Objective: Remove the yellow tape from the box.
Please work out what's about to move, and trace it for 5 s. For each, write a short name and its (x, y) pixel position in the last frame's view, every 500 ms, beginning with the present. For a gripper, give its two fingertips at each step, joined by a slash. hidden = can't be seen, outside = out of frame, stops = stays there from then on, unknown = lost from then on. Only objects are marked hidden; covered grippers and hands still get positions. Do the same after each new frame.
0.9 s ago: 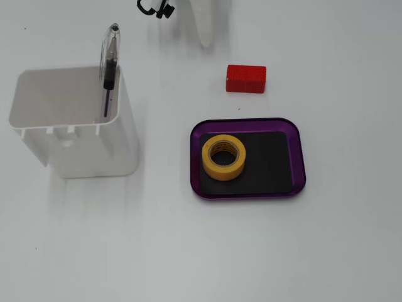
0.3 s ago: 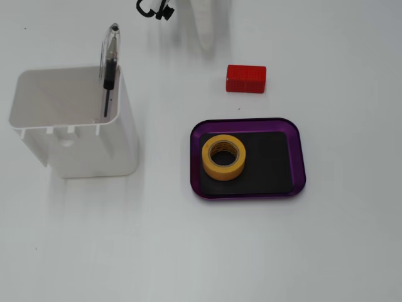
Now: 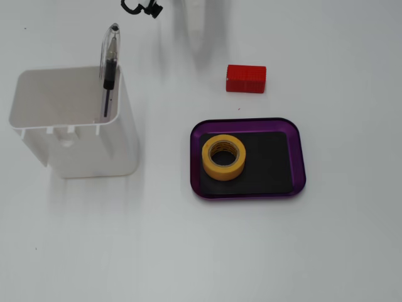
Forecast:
yellow tape roll: (224, 157) (224, 157) (224, 157) (224, 157) (220, 144) (211, 110) (203, 76) (191, 69) (192, 74) stops
white robot gripper: (196, 50)/(196, 47) (211, 89)/(210, 79) (226, 128)/(224, 112) (227, 150)/(226, 133) (219, 144)/(219, 129) (210, 110)/(211, 98) (201, 76)/(202, 68) (190, 68)/(190, 60) (192, 77)/(192, 62) outside outside

